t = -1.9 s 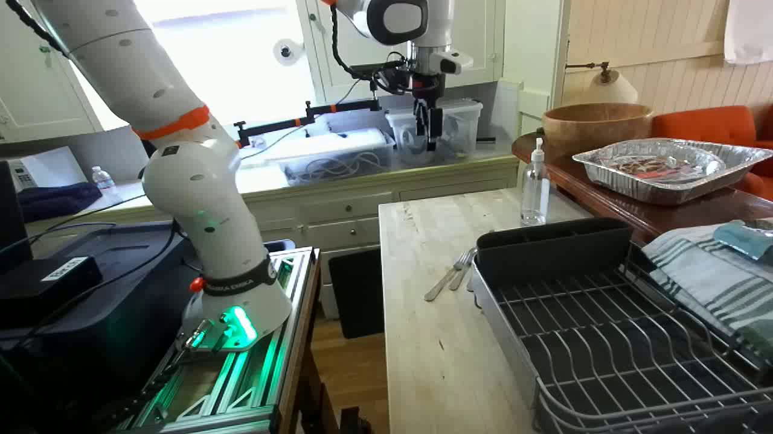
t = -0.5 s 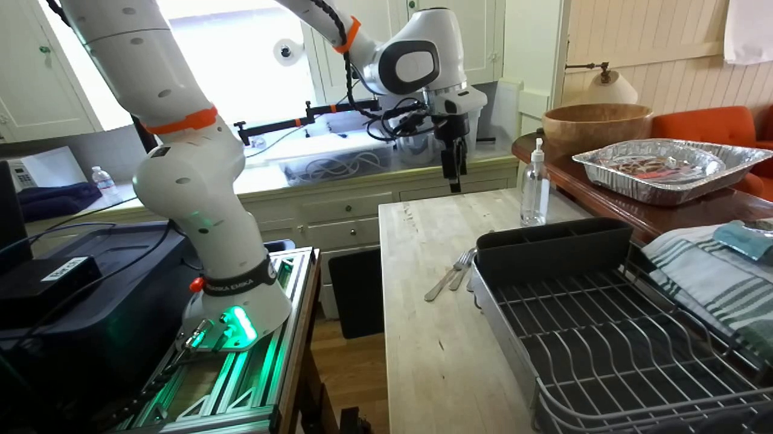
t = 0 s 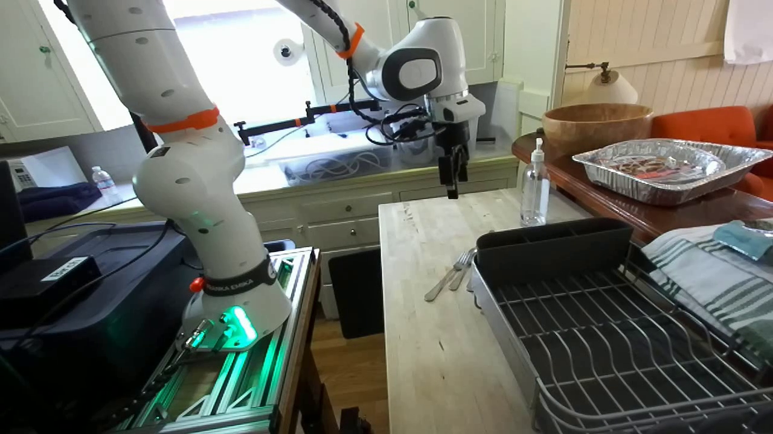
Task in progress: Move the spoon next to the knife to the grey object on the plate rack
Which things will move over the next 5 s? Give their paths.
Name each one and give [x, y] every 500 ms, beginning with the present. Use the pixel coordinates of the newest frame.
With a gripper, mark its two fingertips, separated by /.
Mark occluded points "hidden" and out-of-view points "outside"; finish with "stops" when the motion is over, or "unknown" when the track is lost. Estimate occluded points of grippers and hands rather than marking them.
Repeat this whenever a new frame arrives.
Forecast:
gripper: [455, 198]/[463, 182] [457, 211]/[472, 194] [461, 234]/[481, 215] [460, 252]/[483, 234] [459, 261]/[485, 245] [461, 267]/[486, 252] [468, 268]/[485, 258] [472, 267]/[484, 260] [478, 264]/[478, 264] [473, 267]/[483, 262] [471, 269]/[484, 261]

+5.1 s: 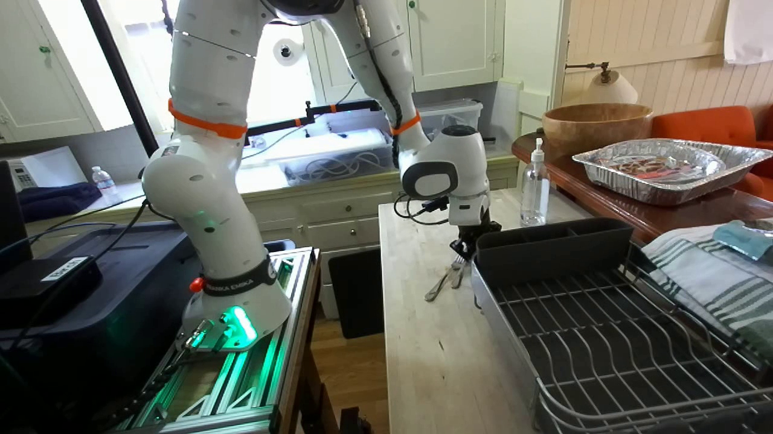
gripper: [475, 266]/[484, 261] [480, 263]/[481, 262] [470, 269]/[487, 259] [459, 270]/[485, 254] [460, 271]/[486, 255] [464, 271]/[489, 255] [460, 272]/[485, 257] [457, 272]/[483, 258] [457, 272]/[482, 258] [461, 270]/[486, 256] [466, 271]/[487, 258]

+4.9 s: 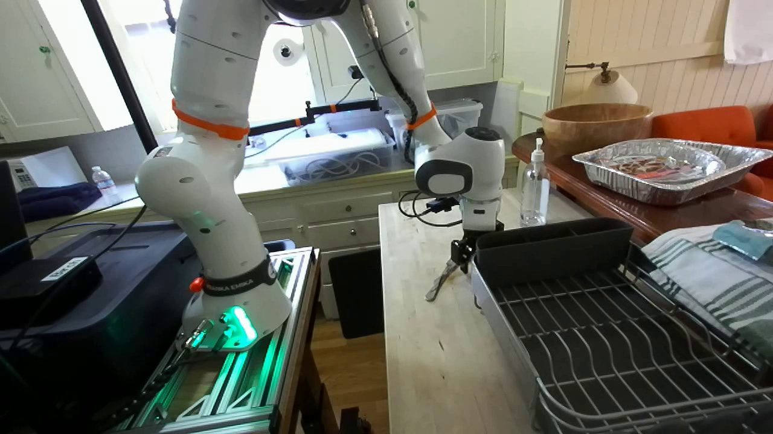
gripper: [465, 271]/[487, 257] [476, 267]/[484, 262] [480, 264]/[482, 263] [479, 261]/[481, 260] [482, 250]/[483, 249] [477, 257]/[490, 248] [472, 261]/[495, 245] [471, 264]/[493, 249] [470, 269]/[490, 255] [475, 268]/[488, 259] [483, 264]/[486, 261]

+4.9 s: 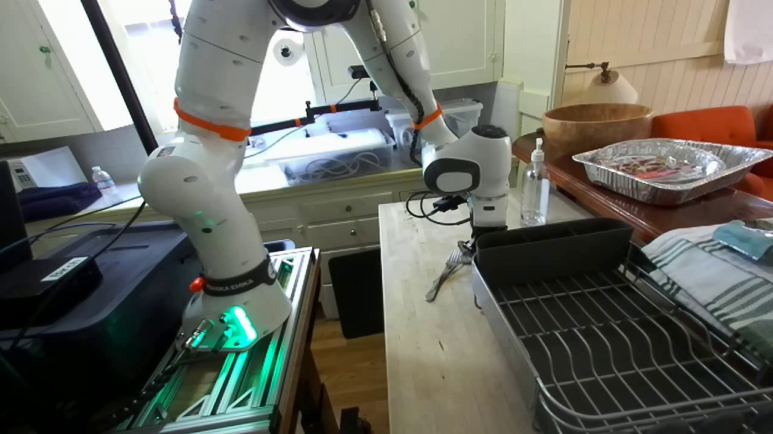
silver spoon: [481, 260] [481, 260] [481, 256] [484, 241] [486, 227] [494, 208] [499, 196] [516, 182] [535, 168] [548, 170] [564, 171]
gripper: [483, 264]/[486, 261] [483, 264]/[486, 261] [482, 259]/[485, 257] [485, 248]/[488, 246] [488, 233]/[491, 230] [492, 211]/[494, 208] [499, 198]/[501, 196] [513, 186]/[515, 183] [531, 174]/[534, 170] [546, 176]/[549, 172] [563, 179]/[565, 175]

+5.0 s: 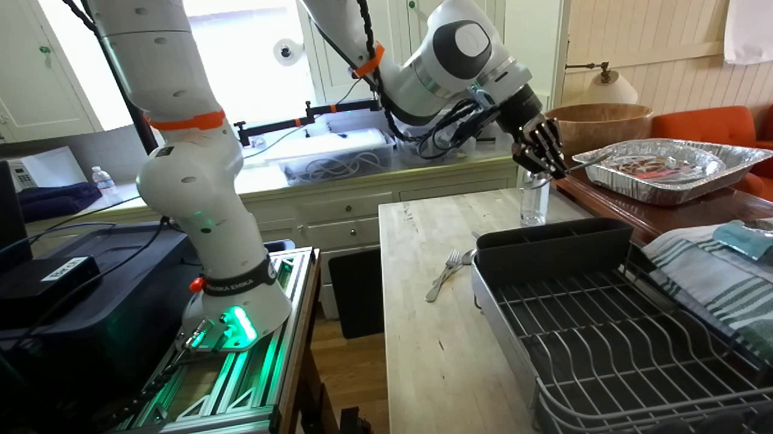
silver spoon: [564, 171] [577, 180] [589, 189] [602, 197] [610, 200] [606, 202] [592, 204] [577, 210] [569, 211] stops
gripper: [563, 179]/[565, 175] [578, 189]/[580, 186] [593, 195]/[595, 192] [608, 201]/[611, 198] [616, 205]/[618, 202] [609, 205]/[611, 203] [593, 207]/[595, 205] [577, 216]/[579, 214] [567, 217]/[570, 216] stops

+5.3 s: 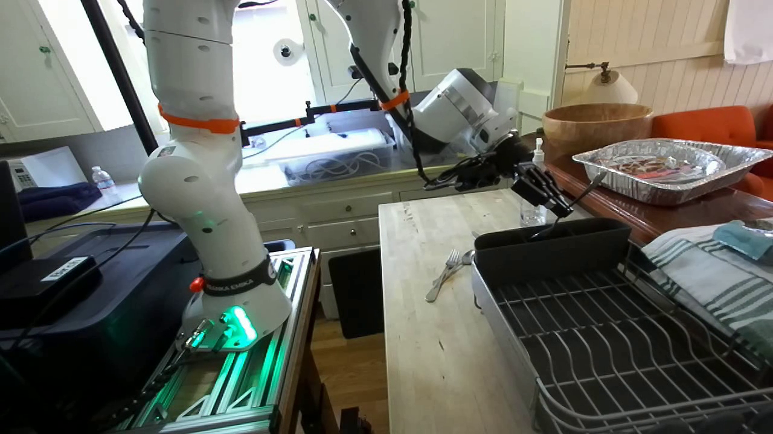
silver spoon: [565, 210] [564, 215] [563, 218] [562, 222] [560, 224] [560, 225] [560, 226] [569, 240] stops
gripper: [567, 214]/[570, 213] [563, 223]/[566, 221] [561, 227]/[563, 226] [560, 229]/[562, 228] [559, 232]/[562, 231] [559, 232]/[562, 231] [559, 234]/[561, 233] [553, 235]/[563, 231] [546, 224]/[564, 217] [547, 199]/[566, 192] [532, 183]/[551, 173]

